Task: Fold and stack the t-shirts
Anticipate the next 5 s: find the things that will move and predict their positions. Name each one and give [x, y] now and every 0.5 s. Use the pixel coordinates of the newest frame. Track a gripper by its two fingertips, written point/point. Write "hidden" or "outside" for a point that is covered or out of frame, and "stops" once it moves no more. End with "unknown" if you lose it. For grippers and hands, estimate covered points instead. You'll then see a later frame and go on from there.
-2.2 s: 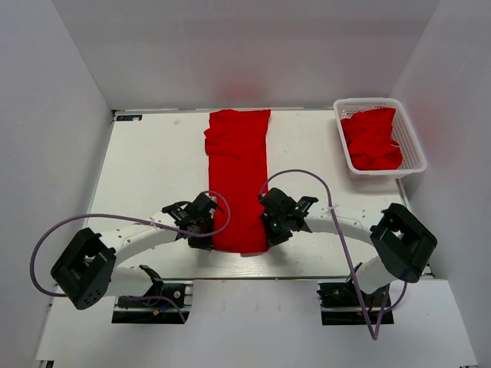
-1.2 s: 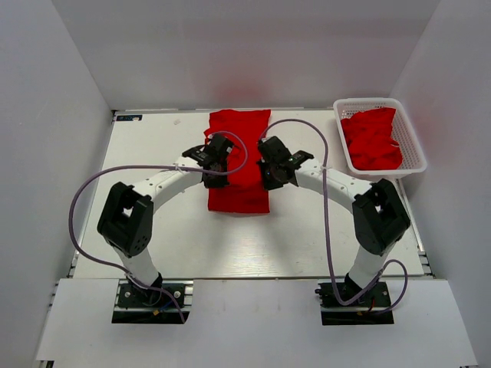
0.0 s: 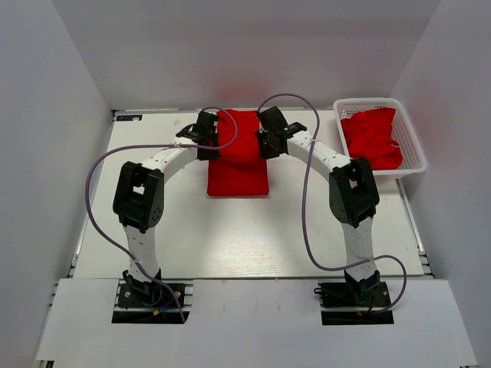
red t-shirt: [238, 154] [238, 153] [238, 153] [238, 153] [238, 153] [238, 154] [238, 158] [237, 166] [235, 174] [232, 168] [231, 162]
robot's left gripper: [214, 157]/[214, 157] [213, 156]/[215, 156] [195, 153]/[218, 150] [190, 182]/[213, 178] [194, 191]/[217, 188] [197, 193]/[216, 191] [213, 193]/[213, 193] [211, 202]/[211, 202] [210, 196]/[210, 196] [204, 165]/[204, 165] [206, 143]/[206, 143]
robot's right gripper: [264, 157]/[264, 157] [262, 156]/[264, 155] [256, 157]/[277, 153] [261, 187]/[281, 183] [261, 184]/[282, 184] [259, 190]/[276, 190] [264, 192]/[264, 192] [272, 201]/[272, 201] [273, 190]/[273, 190] [263, 158]/[263, 158] [264, 136]/[264, 136]

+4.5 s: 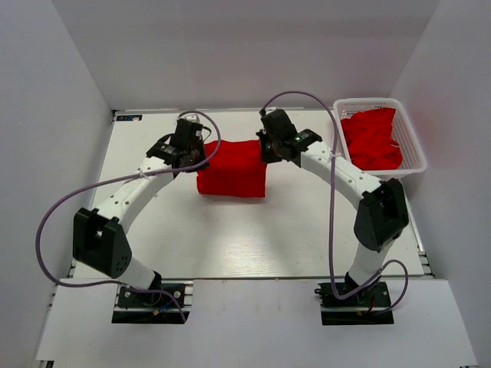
red t-shirt: [232, 169] [231, 162] [231, 159] [230, 159] [230, 159] [230, 159] [230, 158] [229, 156] [229, 155] [228, 154] [213, 151]
robot's left gripper: [204, 165]/[204, 165] [206, 143]/[206, 143] [204, 137]/[204, 137] [200, 134]/[221, 130] [205, 134]/[223, 133] [228, 139]/[228, 139] [228, 141]/[228, 141] [216, 137]/[233, 139] [198, 131]/[219, 133] [202, 148]/[213, 149] [197, 148]/[197, 148]
robot's right gripper: [263, 158]/[263, 158] [264, 136]/[264, 136] [261, 137]/[261, 137] [252, 136]/[271, 135] [252, 138]/[271, 135] [246, 142]/[264, 140] [244, 147]/[261, 146] [245, 141]/[263, 139] [258, 143]/[277, 140] [278, 157]/[300, 154] [282, 159]/[305, 156]

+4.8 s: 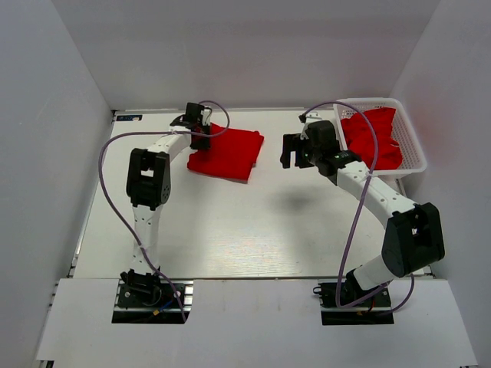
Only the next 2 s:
red t-shirt: [226, 153] [190, 147] [155, 140] [147, 139] [147, 140]
robot's left gripper: [206, 149]/[206, 149] [165, 147]/[165, 147] [129, 131]/[129, 131] [116, 135]/[137, 131] [145, 142]/[167, 135]

